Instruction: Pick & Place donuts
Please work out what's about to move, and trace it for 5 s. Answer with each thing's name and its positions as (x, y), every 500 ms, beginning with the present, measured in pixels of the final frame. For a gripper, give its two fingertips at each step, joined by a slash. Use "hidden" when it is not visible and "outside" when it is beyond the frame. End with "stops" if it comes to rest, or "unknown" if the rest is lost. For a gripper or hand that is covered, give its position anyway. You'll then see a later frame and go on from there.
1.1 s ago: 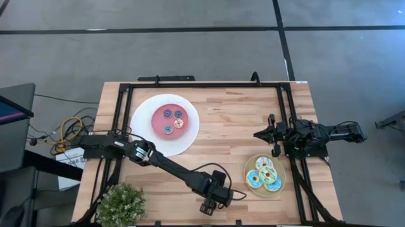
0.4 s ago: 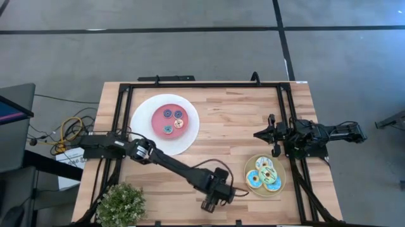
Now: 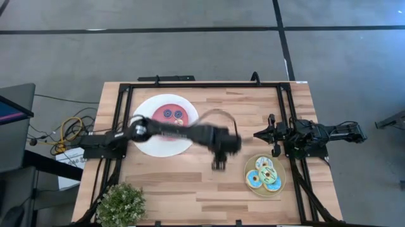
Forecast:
robot's left gripper: (226, 151)/(225, 160) (204, 117)/(205, 124) (179, 103)/(184, 109) (156, 114)/(162, 118) (157, 116)/(164, 121) (167, 111)/(175, 118) (186, 133)/(186, 133) (170, 134)/(170, 134) (163, 135)/(163, 135) (158, 136)/(158, 136) (158, 137)/(158, 137)

